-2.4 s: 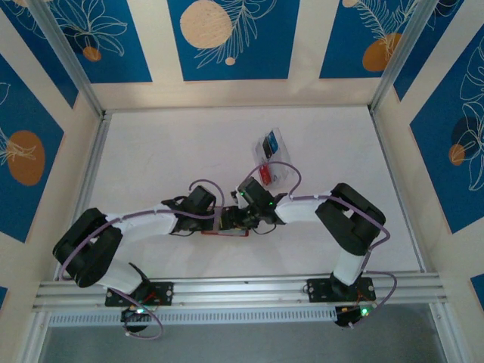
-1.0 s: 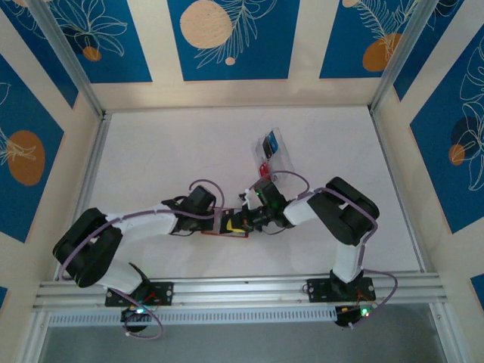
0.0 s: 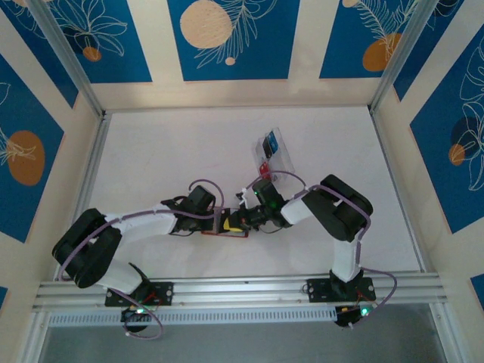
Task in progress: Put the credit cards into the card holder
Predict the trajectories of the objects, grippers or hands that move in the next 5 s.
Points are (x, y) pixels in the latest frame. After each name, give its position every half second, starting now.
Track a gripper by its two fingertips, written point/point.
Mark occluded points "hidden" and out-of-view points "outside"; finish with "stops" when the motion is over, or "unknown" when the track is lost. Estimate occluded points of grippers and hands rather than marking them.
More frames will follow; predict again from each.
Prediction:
robot's right gripper: (225, 227)/(225, 227) (225, 227)/(225, 227) (226, 227)/(227, 227) (227, 226)/(228, 226) (228, 225)/(229, 225) (224, 226)/(225, 226) (221, 226)/(229, 227) (237, 226)/(238, 227) (236, 221)/(236, 221) (232, 220)/(233, 220) (226, 221)/(227, 221)

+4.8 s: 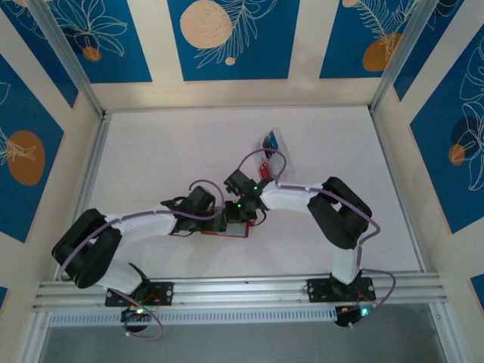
robot's left gripper: (206, 221)/(206, 221) (206, 221)/(206, 221) (197, 221)/(198, 221) (198, 225)/(198, 225) (198, 226)/(198, 226) (198, 225)/(198, 225) (217, 206)/(218, 206) (220, 215)/(220, 215) (220, 217)/(220, 217) (213, 214)/(223, 215) (224, 220)/(236, 227)
robot's right gripper: (230, 220)/(230, 220) (225, 221)/(226, 221) (223, 221)/(224, 221) (223, 221)/(224, 221) (220, 224)/(220, 224) (228, 215)/(229, 215) (237, 207)/(243, 206) (245, 210)/(245, 210) (241, 212)/(241, 212) (237, 211)/(237, 211) (234, 211)/(234, 211)

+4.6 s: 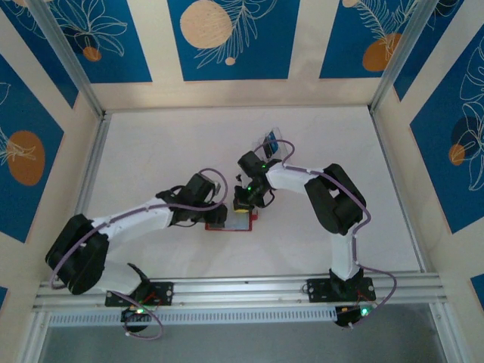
robot's left gripper: (212, 214)/(224, 215) (226, 219)/(237, 226) (230, 220)/(230, 220) (246, 212)/(246, 212) (233, 225)/(233, 225) (229, 222)/(229, 222) (225, 222)/(225, 222) (217, 218)/(220, 219) (197, 219)/(205, 219) (195, 217)/(204, 217) (218, 209)/(222, 209)
robot's right gripper: (236, 211)/(237, 211) (234, 211)/(234, 211) (234, 211)/(235, 211) (246, 193)/(255, 195) (251, 197)/(255, 198) (248, 211)/(249, 211) (244, 216)/(244, 216) (243, 216)/(243, 216) (243, 215)/(244, 215) (247, 200)/(247, 200) (249, 183)/(254, 182)

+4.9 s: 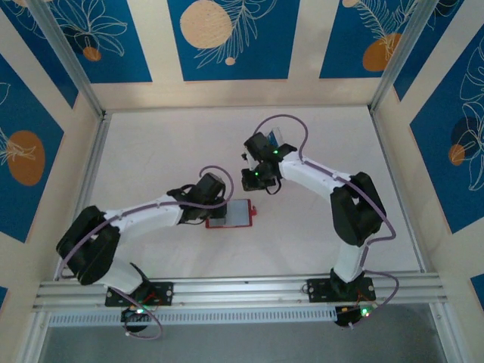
white credit card: hidden (275, 172) (275, 172) (275, 172) (275, 172) (275, 172) (275, 171) (277, 170) (263, 171) (245, 179) (231, 196)
robot's left gripper: (218, 208)/(222, 208) (214, 210)/(217, 210) (215, 212)/(217, 212) (215, 212)/(217, 212) (215, 212)/(217, 212) (215, 212)/(216, 212) (215, 212)/(216, 212) (214, 212)/(216, 212) (214, 215)/(216, 215) (210, 217)/(212, 217) (207, 218)/(208, 218)
robot's right gripper: (247, 187)/(250, 187) (264, 174)/(271, 173) (272, 164)/(279, 163) (272, 167)/(278, 166) (272, 167)/(275, 166) (270, 169)/(273, 169) (271, 168)/(274, 167) (272, 168)/(273, 168) (269, 155)/(270, 155) (246, 179)/(247, 179) (229, 191)/(230, 191)

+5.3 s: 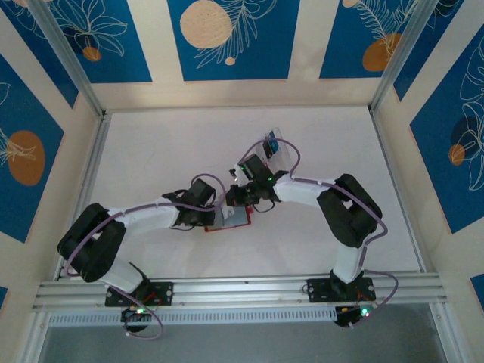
white credit card: (228, 207) (227, 210) (226, 211) (225, 211) (225, 212) (225, 213) (224, 213) (219, 214) stops
robot's right gripper: (227, 202)/(227, 202) (226, 206)/(227, 206) (229, 205)/(229, 205) (229, 205)/(230, 205) (227, 206)/(228, 206) (228, 210)/(228, 210) (227, 213)/(227, 213) (219, 212)/(219, 212) (223, 218)/(229, 218) (229, 214)/(230, 214) (229, 214)/(230, 214)

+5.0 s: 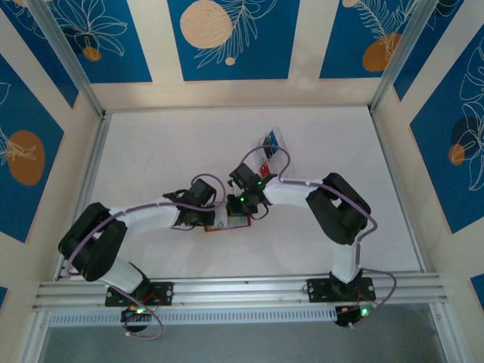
robot's left gripper: (207, 218)/(208, 218) (206, 218)/(208, 218) (199, 218)/(207, 218) (203, 214)/(208, 214) (209, 212)/(212, 212) (200, 212)/(202, 212) (200, 217)/(202, 217) (201, 217)/(203, 217) (200, 217)/(203, 217) (196, 215)/(200, 215) (208, 213)/(211, 213)

